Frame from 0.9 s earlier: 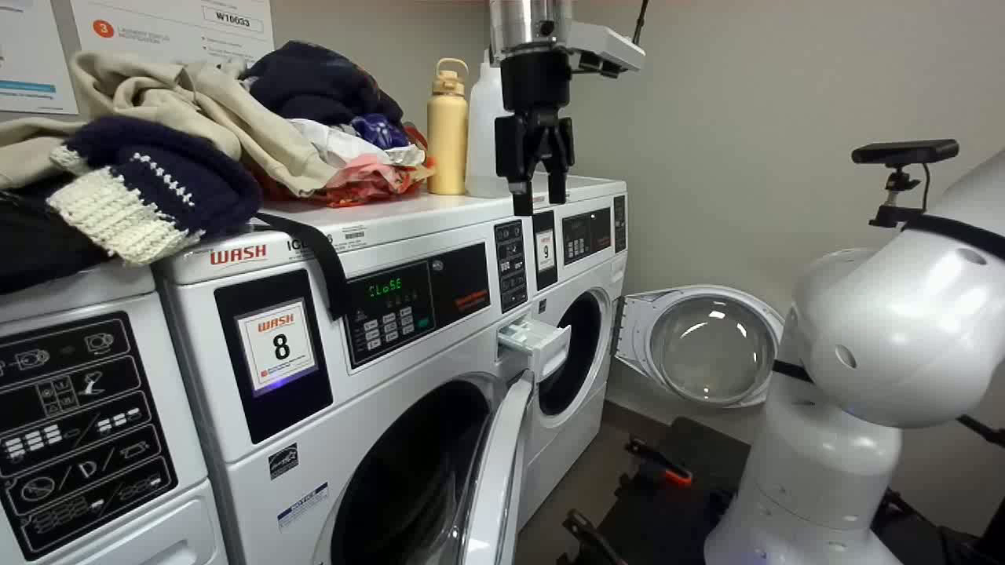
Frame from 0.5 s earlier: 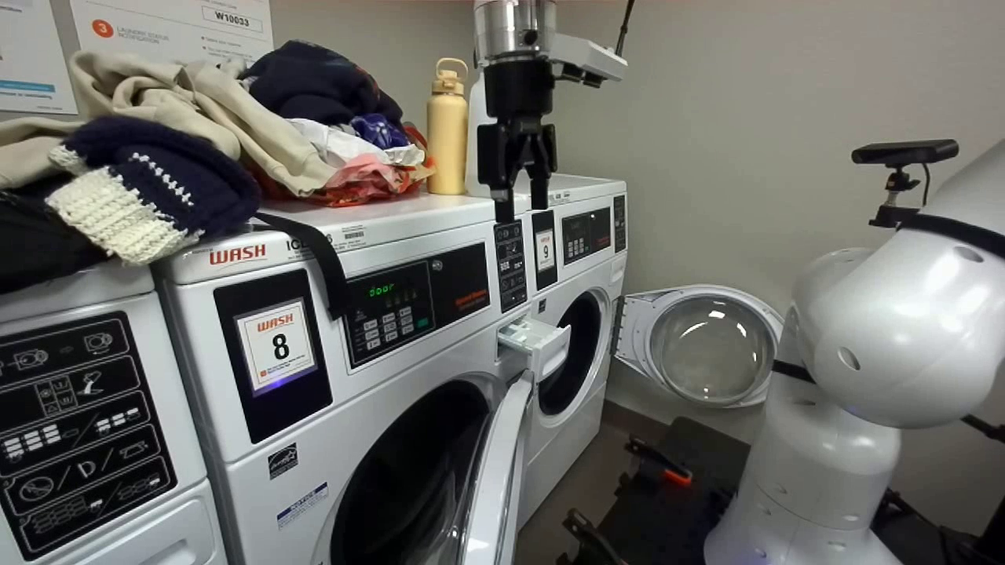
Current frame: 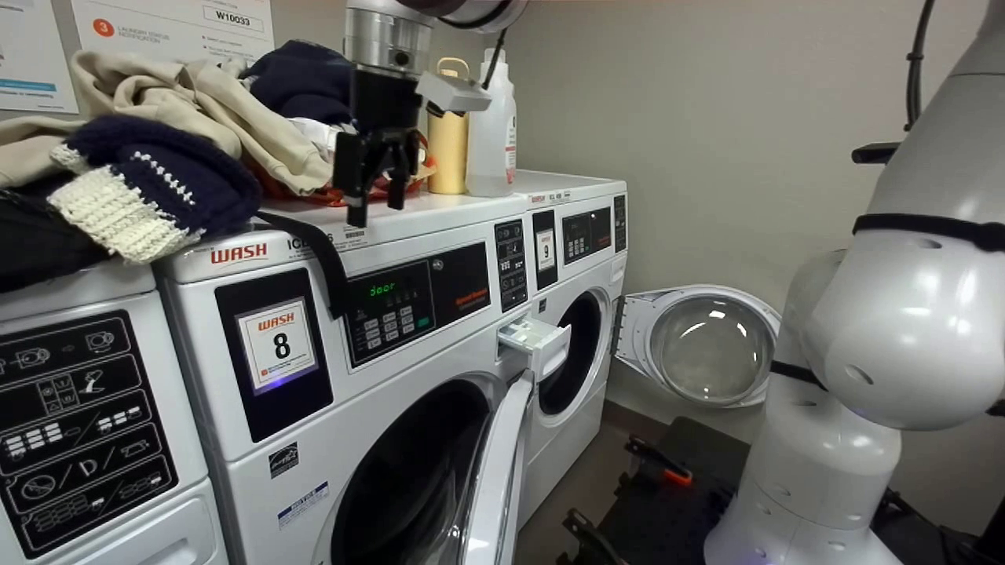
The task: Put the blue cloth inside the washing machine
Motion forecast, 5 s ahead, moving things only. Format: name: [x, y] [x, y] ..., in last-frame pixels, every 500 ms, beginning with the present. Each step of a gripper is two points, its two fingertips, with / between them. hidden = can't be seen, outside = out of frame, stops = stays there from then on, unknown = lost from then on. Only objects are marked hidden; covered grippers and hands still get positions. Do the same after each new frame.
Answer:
navy and cream knit sweater: [154, 188] [147, 190] [141, 191] [133, 189] [99, 169] [92, 117] [206, 139] [329, 168] [493, 245] [562, 285] [498, 293]
beige garment: [185, 126] [185, 127] [185, 128] [185, 129] [188, 132] [194, 138] [192, 145] [189, 153] stops
black bag with strap: [78, 239] [78, 239] [78, 239] [78, 239] [75, 240] [75, 243] [77, 256] [78, 269] [82, 277] [85, 281] [88, 286]
gripper: [390, 208]/[355, 223] [255, 161]/[207, 171] [190, 166]/[144, 174] [163, 172]/[147, 175] [103, 131]/[96, 129] [104, 15]/[97, 8] outside [423, 5]/outside [541, 86]/[540, 84] [527, 171]/[524, 172] [509, 173]/[505, 175]

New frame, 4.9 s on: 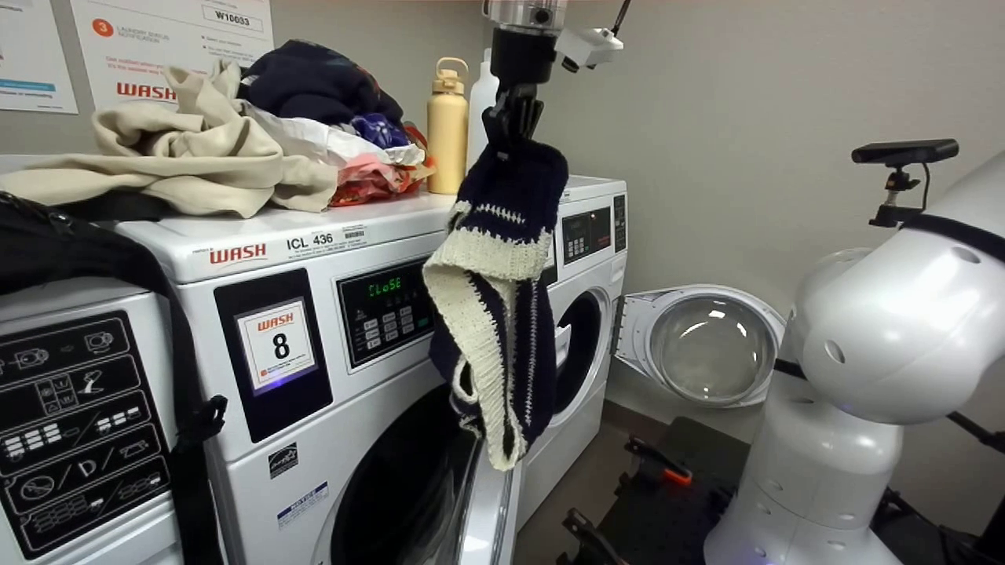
navy and cream knit sweater: [499, 295] [481, 284] [439, 289] [444, 324] [456, 351] [464, 388] [447, 431] [425, 476] [405, 515] stops
round washing machine door: [488, 490] [488, 490] [488, 490] [488, 490] [488, 490] [492, 491] [499, 492] [507, 493] stops
gripper: [506, 175]/[503, 177] [486, 164]/[483, 166] [444, 146]/[440, 147] [458, 198]/[454, 200] [480, 241]/[476, 243] [499, 246]/[492, 251] [511, 230]/[485, 248] [513, 224]/[480, 246] [496, 220]/[462, 241] [466, 187]/[429, 202] [442, 152]/[406, 165]

